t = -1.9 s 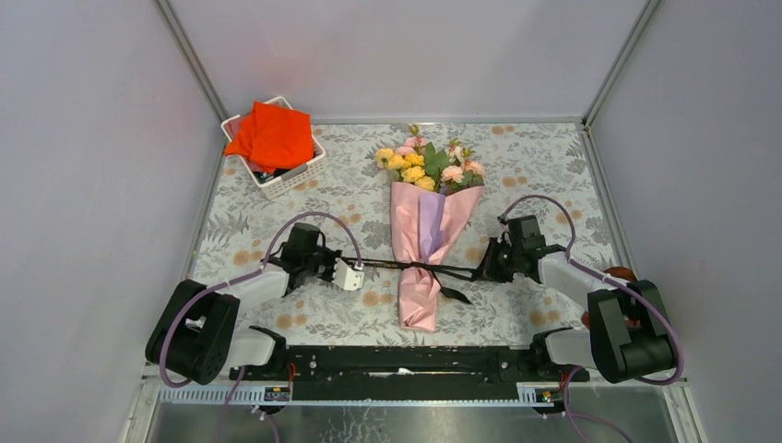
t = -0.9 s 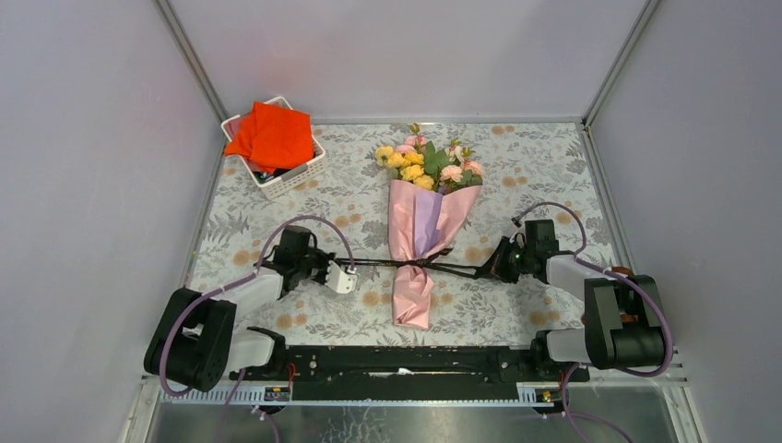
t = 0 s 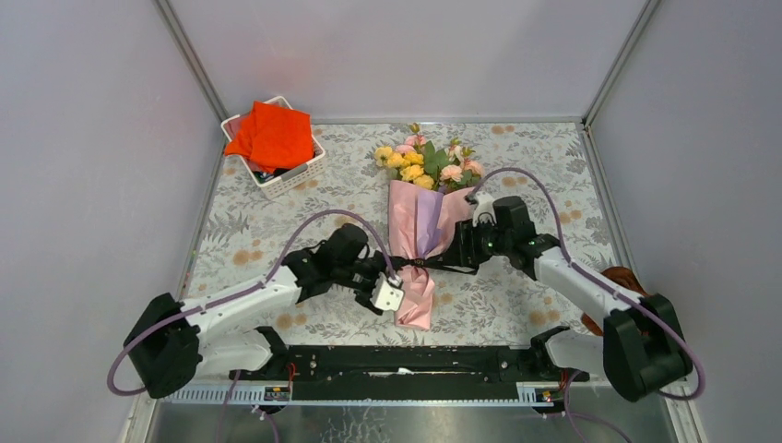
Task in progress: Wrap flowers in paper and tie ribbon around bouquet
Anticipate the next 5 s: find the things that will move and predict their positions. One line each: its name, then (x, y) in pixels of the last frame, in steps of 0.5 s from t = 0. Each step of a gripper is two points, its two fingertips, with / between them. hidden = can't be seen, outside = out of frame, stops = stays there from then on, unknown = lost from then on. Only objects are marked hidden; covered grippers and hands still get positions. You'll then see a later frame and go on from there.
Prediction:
robot's left gripper: (403, 272)/(393, 299) (421, 286)/(410, 314) (419, 295)/(412, 311) (420, 296)/(414, 308) (420, 296)/(415, 307) (413, 288)/(398, 313) (377, 276)/(377, 279) (394, 270)/(396, 277) (400, 253)/(403, 265) (400, 253)/(400, 253) (383, 272)/(383, 272)
robot's right gripper: (444, 257)/(457, 252) (429, 260)/(443, 252) (429, 259)/(433, 257) (430, 245)/(430, 245) (436, 248)/(436, 248) (432, 279)/(451, 270) (427, 258)/(441, 253) stops

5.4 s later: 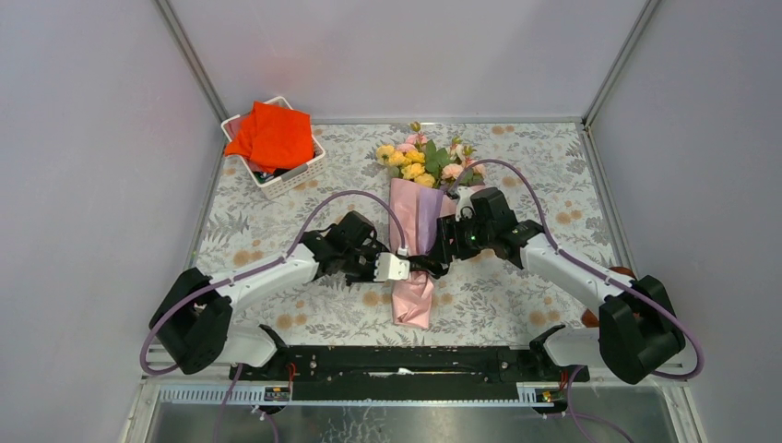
black ribbon: (419, 263) (412, 266) (405, 269) (402, 271) (401, 273) (401, 275) (402, 273) (404, 271) (408, 266) stops
robot's left gripper: (376, 278)/(376, 278) (372, 295)/(372, 295) (345, 323)/(345, 323) (341, 332)/(341, 332) (360, 314)/(344, 331) (368, 242)/(363, 275) (386, 241)/(380, 270) (380, 253)/(380, 253) (358, 247)/(358, 247) (356, 241)/(356, 241) (356, 241)/(356, 241)
robot's right gripper: (430, 256)/(446, 251) (426, 258)/(442, 252) (429, 270)/(446, 269) (430, 258)/(448, 266) (429, 257)/(444, 269) (430, 257)/(437, 264) (437, 258)/(439, 260) (446, 258)/(446, 258) (460, 270)/(460, 270) (461, 278)/(461, 278) (461, 278)/(461, 278)

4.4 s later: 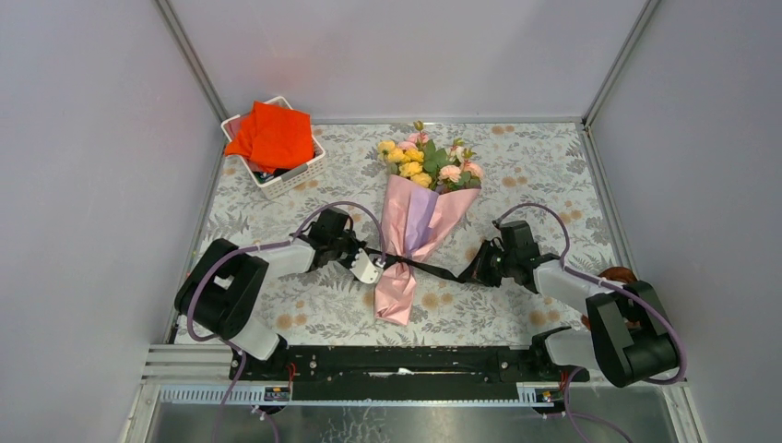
black ribbon: (409, 263) (409, 263) (410, 264) (409, 264) (407, 263) (407, 263) (411, 265) (414, 268) (419, 276) (413, 278) (410, 277)
robot's left gripper: (356, 241)/(356, 241) (356, 241)/(356, 241) (359, 240)/(354, 248) (363, 245)/(355, 276) (369, 266)/(364, 293) (361, 282)/(361, 282) (363, 279)/(363, 279) (363, 280)/(363, 280) (369, 245)/(361, 277) (385, 234)/(378, 265) (394, 251)/(394, 252)
robot's right gripper: (460, 278)/(460, 278) (461, 278)/(461, 278) (459, 276)/(465, 279) (443, 247)/(454, 245) (421, 278)/(430, 274) (415, 261)/(415, 261) (434, 272)/(434, 272) (434, 283)/(434, 283) (450, 275)/(474, 270) (443, 288)/(469, 285) (441, 280)/(442, 280)

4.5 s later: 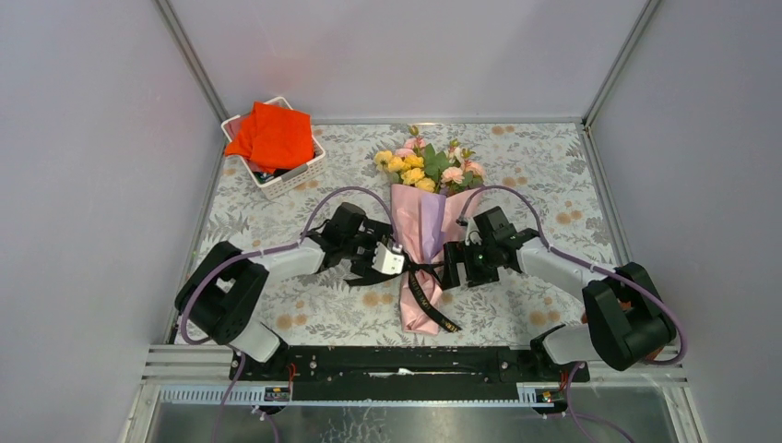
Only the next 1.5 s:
robot's left gripper: (387, 232)/(380, 264) (393, 251)/(393, 251) (385, 235)/(385, 235) (382, 235)/(382, 235)
robot's right gripper: (442, 287)/(467, 284) (441, 280)/(441, 280) (449, 303)/(449, 303) (449, 302)/(450, 302)

